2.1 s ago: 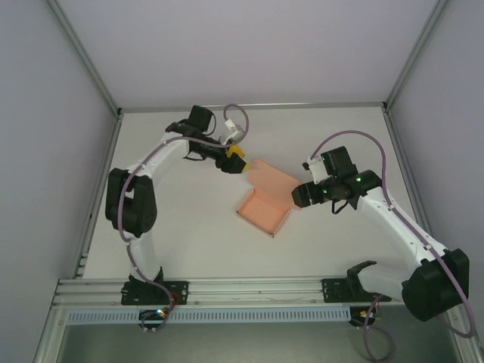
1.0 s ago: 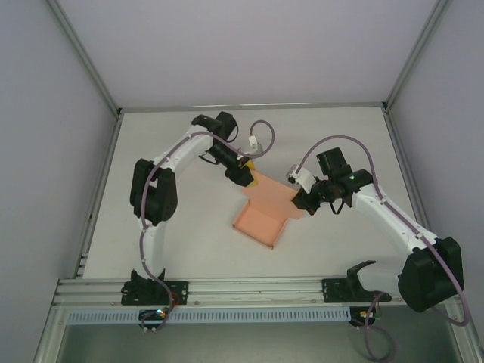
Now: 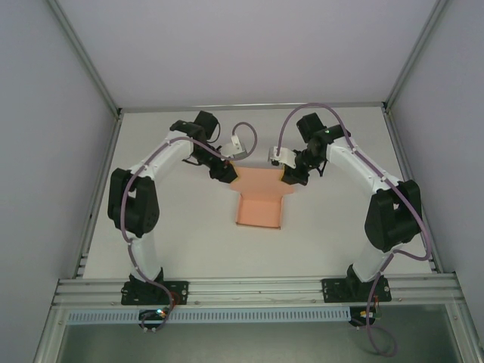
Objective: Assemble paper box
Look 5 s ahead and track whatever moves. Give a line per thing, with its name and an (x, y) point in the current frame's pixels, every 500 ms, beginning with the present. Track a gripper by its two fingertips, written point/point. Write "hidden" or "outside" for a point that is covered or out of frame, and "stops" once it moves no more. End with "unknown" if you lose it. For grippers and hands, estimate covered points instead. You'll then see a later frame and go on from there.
salmon-pink paper box: (261, 197) (262, 196) (262, 195) (260, 191) (258, 180) (257, 172) (255, 173) (252, 174) (249, 178) (246, 180) (244, 180)
robot's left gripper: (237, 173)/(239, 179) (240, 177)/(240, 177) (241, 176)/(241, 176) (239, 175)/(239, 175) (241, 156)/(241, 156) (239, 154)/(239, 154) (235, 156)/(235, 156) (236, 164)/(237, 163) (217, 180)/(235, 178) (189, 157)/(213, 148) (214, 171)/(230, 167)
robot's right gripper: (281, 179)/(281, 178) (284, 184)/(285, 175) (289, 183)/(290, 179) (287, 181)/(287, 181) (286, 163)/(286, 163) (278, 159)/(278, 159) (273, 157)/(274, 157) (275, 165)/(275, 165) (272, 170)/(273, 170) (268, 176)/(268, 176) (262, 189)/(262, 189)

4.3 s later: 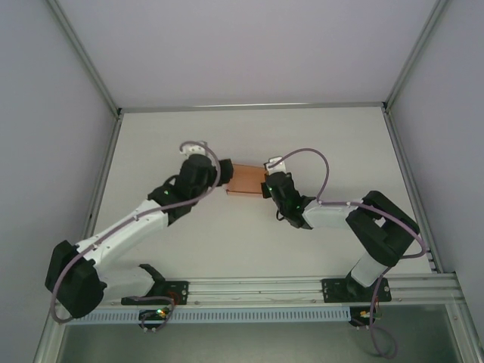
salmon-pink paper box: (247, 180) (245, 180) (243, 179) (242, 180) (241, 178) (240, 177) (241, 175) (258, 177) (265, 182) (265, 184) (264, 186)
robot's left gripper: (201, 165)/(226, 160) (206, 164)/(225, 158) (224, 168)/(233, 166) (226, 169)/(232, 168) (225, 170)/(228, 169) (223, 170)/(225, 169) (222, 170)/(226, 168) (228, 157)/(248, 173) (248, 168)/(257, 196) (246, 173)/(252, 198) (250, 180)/(252, 192)
robot's right gripper: (270, 173)/(270, 173) (263, 189)/(263, 189) (260, 192)/(263, 189) (258, 213)/(278, 198) (256, 171)/(276, 175) (251, 175)/(265, 182) (253, 173)/(258, 177) (275, 168)/(279, 174) (279, 178)/(282, 188) stops

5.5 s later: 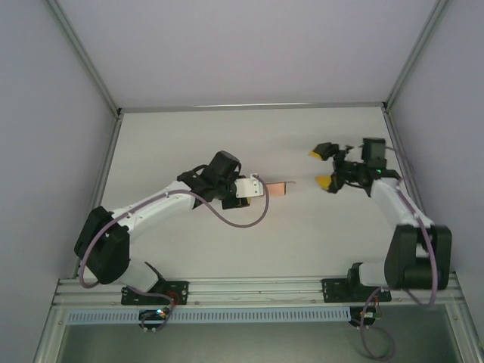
salmon-pink paper box: (264, 189) (259, 202) (257, 205) (258, 205) (258, 204) (257, 202) (256, 200) (258, 201) (258, 201) (255, 200) (252, 200)
robot's left gripper: (248, 186)/(250, 198) (245, 199)/(246, 208) (244, 202)/(246, 211) (245, 202)/(246, 211) (245, 200)/(247, 209) (244, 197)/(247, 205) (242, 196)/(246, 204) (246, 196)/(249, 205) (246, 196)/(249, 205) (242, 185)/(248, 200) (231, 176)/(241, 193)
robot's right gripper: (309, 153)/(316, 176) (291, 167)/(307, 158) (283, 193)/(288, 188) (281, 195)/(285, 190) (282, 189)/(282, 189) (278, 184)/(278, 184) (275, 188)/(275, 188) (281, 193)/(281, 193) (282, 193)/(282, 193) (277, 192)/(277, 192) (274, 191)/(274, 191)

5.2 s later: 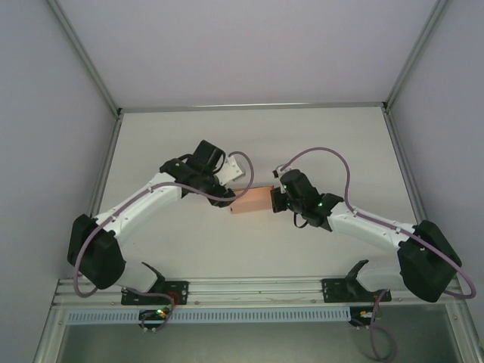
robot's left gripper: (223, 182)/(232, 195) (225, 188)/(227, 191) (228, 182)/(228, 182) (226, 180)/(226, 180) (226, 182)/(226, 182) (226, 187)/(226, 187) (225, 186)/(225, 186) (226, 187)/(226, 187) (225, 188)/(227, 188) (210, 185)/(236, 187) (216, 188)/(227, 184)
robot's right gripper: (274, 192)/(274, 192) (272, 192)/(272, 192) (271, 192)/(271, 192) (269, 192)/(269, 192) (269, 191)/(269, 191) (269, 191)/(269, 191) (265, 194)/(277, 191) (264, 173)/(285, 172) (263, 180)/(281, 181) (262, 180)/(273, 182) (263, 181)/(271, 182)

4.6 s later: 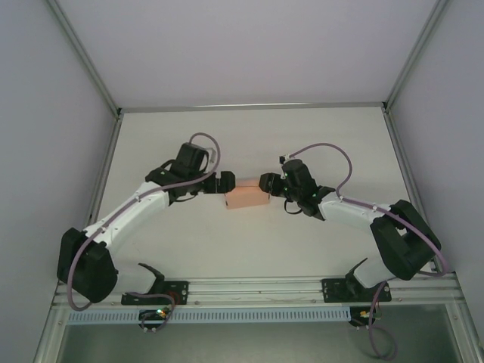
salmon-pink paper box: (247, 193) (247, 192) (247, 192) (247, 192) (247, 192) (249, 188) (251, 183) (253, 179) (254, 180) stops
robot's left gripper: (207, 181)/(232, 180) (219, 191)/(228, 188) (227, 188)/(227, 188) (220, 186)/(230, 183) (207, 172)/(229, 169) (169, 189)/(194, 183) (167, 190)/(193, 183) (165, 188)/(191, 182) (165, 189)/(191, 183) (166, 189)/(192, 182) (152, 179)/(179, 173)
robot's right gripper: (263, 180)/(272, 182) (263, 181)/(271, 183) (265, 182)/(269, 182) (263, 180)/(271, 180) (252, 177)/(271, 168) (249, 198)/(250, 173) (251, 197)/(249, 185) (259, 178)/(259, 167) (259, 187)/(260, 168) (257, 207)/(258, 181) (316, 156)/(343, 153)

